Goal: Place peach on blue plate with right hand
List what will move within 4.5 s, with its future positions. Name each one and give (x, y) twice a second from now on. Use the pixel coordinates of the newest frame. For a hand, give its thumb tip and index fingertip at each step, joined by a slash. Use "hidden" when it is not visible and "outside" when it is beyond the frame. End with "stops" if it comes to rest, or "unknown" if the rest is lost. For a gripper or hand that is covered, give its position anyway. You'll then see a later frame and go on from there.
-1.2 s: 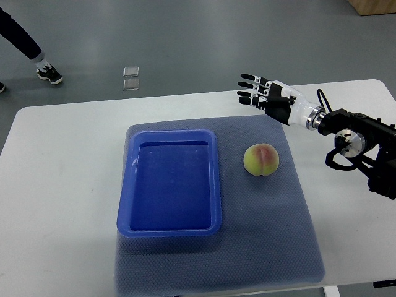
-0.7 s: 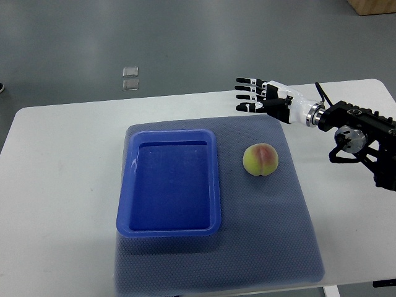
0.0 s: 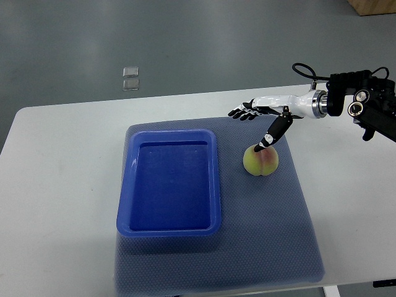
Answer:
yellow-red peach: (261, 160) (261, 160) (254, 159) (221, 154) (188, 149) (166, 162) (164, 173) (161, 176) stops
black and white robot hand: (256, 150)/(229, 114) (262, 164)/(234, 130) (260, 174)/(232, 141) (227, 170)/(201, 139) (194, 166)/(169, 136) (172, 178)/(147, 151) (177, 186)/(146, 155) (195, 165)/(165, 141) (220, 128)/(200, 124) (246, 128)/(226, 119)

